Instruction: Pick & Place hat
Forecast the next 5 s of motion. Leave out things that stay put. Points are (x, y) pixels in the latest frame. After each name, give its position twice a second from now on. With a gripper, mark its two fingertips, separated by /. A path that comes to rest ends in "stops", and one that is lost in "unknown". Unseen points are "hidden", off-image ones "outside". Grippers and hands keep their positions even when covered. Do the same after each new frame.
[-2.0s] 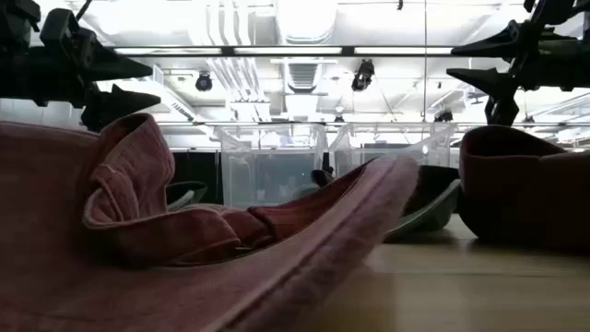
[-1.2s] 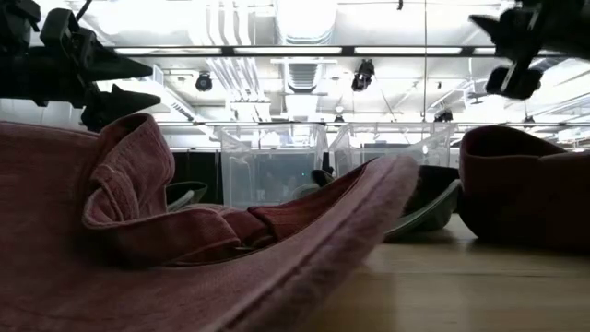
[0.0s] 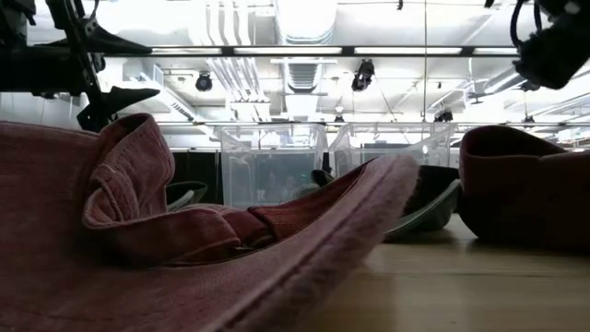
red visor hat: (530, 190) (530, 190) (533, 187) (536, 183) (524, 152) (503, 81) (475, 35) (445, 17) (414, 26) (389, 62) (376, 103)
robot's right gripper: outside outside outside outside outside outside outside outside (456, 9)/(456, 9) (425, 48)/(425, 48) (407, 89)/(407, 90)

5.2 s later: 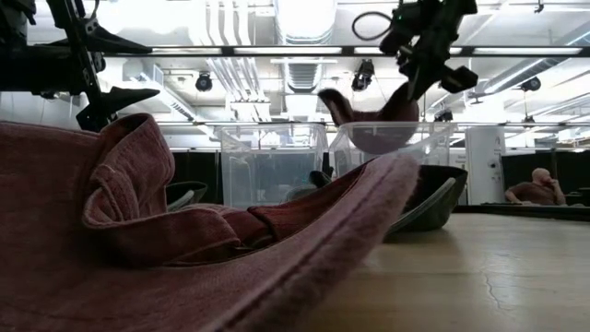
red visor hat: (373, 119) (377, 141) (378, 162) (378, 181) (380, 186) stops
robot's left gripper: (157, 92)/(151, 54) (157, 92)/(151, 54) (157, 92)/(151, 54) (157, 92)/(151, 54) (157, 92)/(151, 54) (156, 93)/(152, 53) (156, 88)/(152, 49) (157, 82)/(150, 42) (157, 69)/(147, 28) stops
robot's right gripper: (410, 103)/(410, 103) (414, 121)/(414, 121) (410, 135)/(415, 137) (412, 115)/(427, 121) (394, 75)/(402, 85) (384, 39)/(392, 53) (384, 7)/(397, 25) outside/(433, 8) (469, 6)/(510, 30) (464, 98)/(509, 118) (448, 155)/(486, 176)

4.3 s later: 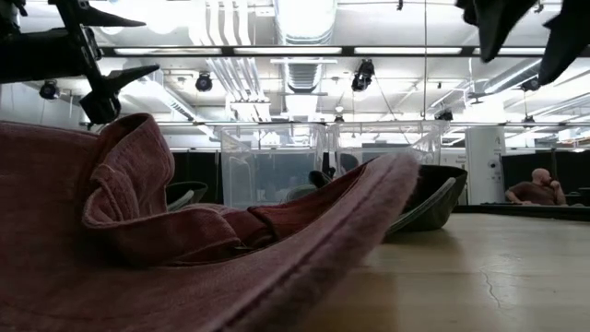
green visor hat: (391, 202) (391, 202) (391, 202) (389, 201) (378, 191) (357, 147) (336, 81) (300, 31) (284, 11) (284, 17) (274, 58)
robot's right gripper: (487, 65)/(538, 85) (470, 148)/(513, 168) (438, 168)/(473, 190) (420, 196)/(452, 218) (418, 191)/(420, 192) (412, 137)/(413, 138) (398, 54)/(398, 54) (343, 1)/(343, 1) (322, 1)/(323, 1) (313, 13)/(314, 14) (302, 56)/(302, 56)

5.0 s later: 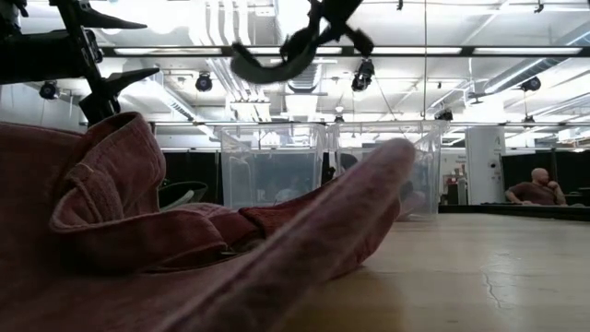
green visor hat: (274, 58) (270, 91) (265, 124) (263, 139) (262, 140) (260, 147) (257, 159) (256, 164) stops
clear plastic bin: (272, 169) (268, 169) (265, 169) (260, 169) stops
robot's left gripper: (157, 70)/(147, 30) (157, 69)/(146, 28) (157, 69)/(146, 29) (157, 69)/(146, 28) (157, 69)/(146, 29) (157, 69)/(147, 29) (157, 71)/(147, 31) (156, 62)/(145, 22) (154, 47)/(141, 11) (156, 33)/outside (158, 31)/outside
robot's right gripper: (302, 56)/(302, 56) (296, 98)/(296, 99) (297, 115)/(297, 115) (293, 127)/(293, 127) (278, 113)/(293, 122) (279, 85)/(296, 98) (271, 80)/(284, 91) (273, 92)/(273, 92) (268, 59)/(268, 59) (274, 42)/(274, 42) (275, 29)/(275, 29)

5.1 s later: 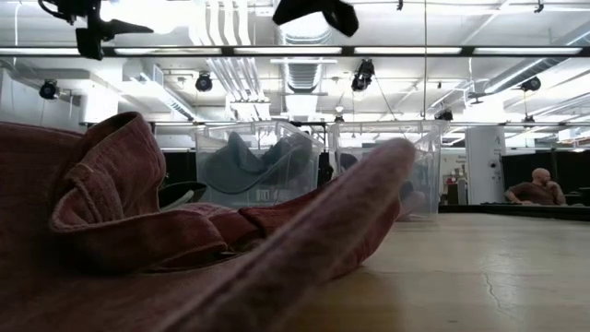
robot's left gripper: (159, 32)/outside (198, 17)/outside (241, 31)/(243, 20) (266, 74)/(269, 67) (276, 111)/(276, 111) (274, 148)/(274, 148) (273, 170)/(273, 170) (273, 170)/(273, 170) (278, 147)/(278, 147) (284, 97)/(284, 97) (240, 21)/(240, 21)
robot's right gripper: (276, 21)/(277, 21) (288, 6)/(288, 6) outside outside outside outside outside outside outside outside outside

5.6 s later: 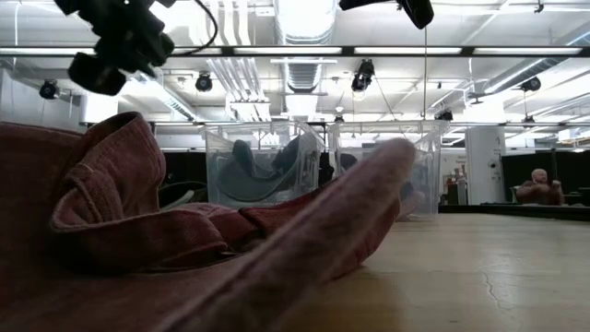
green visor hat: (143, 205) (143, 205) (143, 205) (143, 205) (143, 205) (147, 199) (138, 124) (169, 60) (229, 43) (253, 88) (268, 127)
robot's left gripper: (161, 67)/(168, 54) (69, 59)/(89, 42) (33, 131)/(59, 119) (15, 171)/(44, 158) (44, 177)/(69, 165) (64, 183)/(66, 182) (83, 92)/(84, 91) outside (189, 28)/(189, 27) (229, 82)/(229, 82) (239, 118)/(240, 118)

